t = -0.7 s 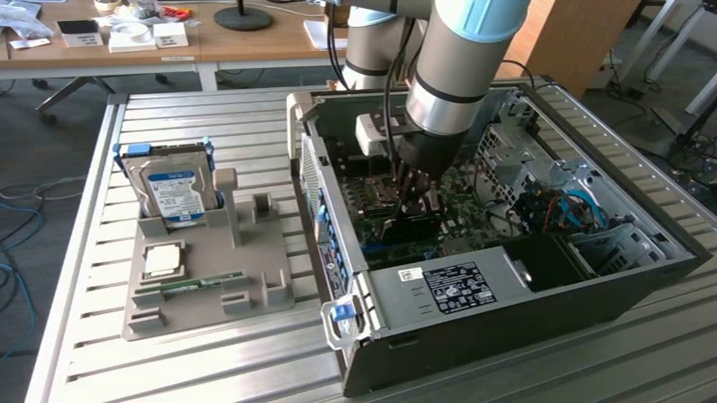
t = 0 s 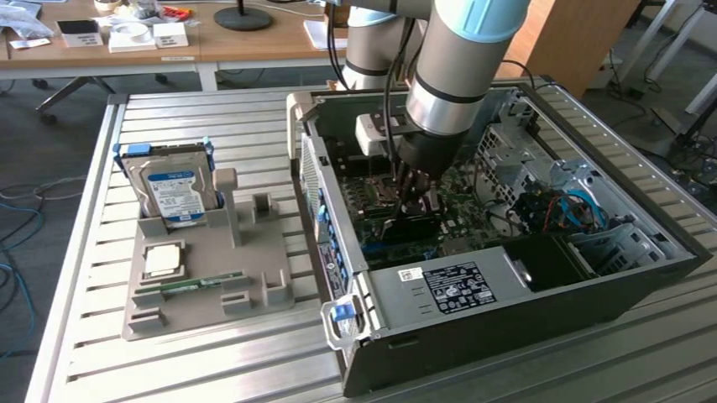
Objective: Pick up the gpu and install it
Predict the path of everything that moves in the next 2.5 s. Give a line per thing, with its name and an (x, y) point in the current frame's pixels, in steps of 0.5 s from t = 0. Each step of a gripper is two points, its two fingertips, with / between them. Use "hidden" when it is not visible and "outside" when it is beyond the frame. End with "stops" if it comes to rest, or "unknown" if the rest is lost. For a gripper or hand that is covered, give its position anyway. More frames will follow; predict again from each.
gripper: (403, 212)/(403, 213) (404, 209)/(404, 210) (405, 204)/(405, 204) (407, 198)/(407, 198) (408, 192)/(408, 193) (409, 191)/(409, 191)

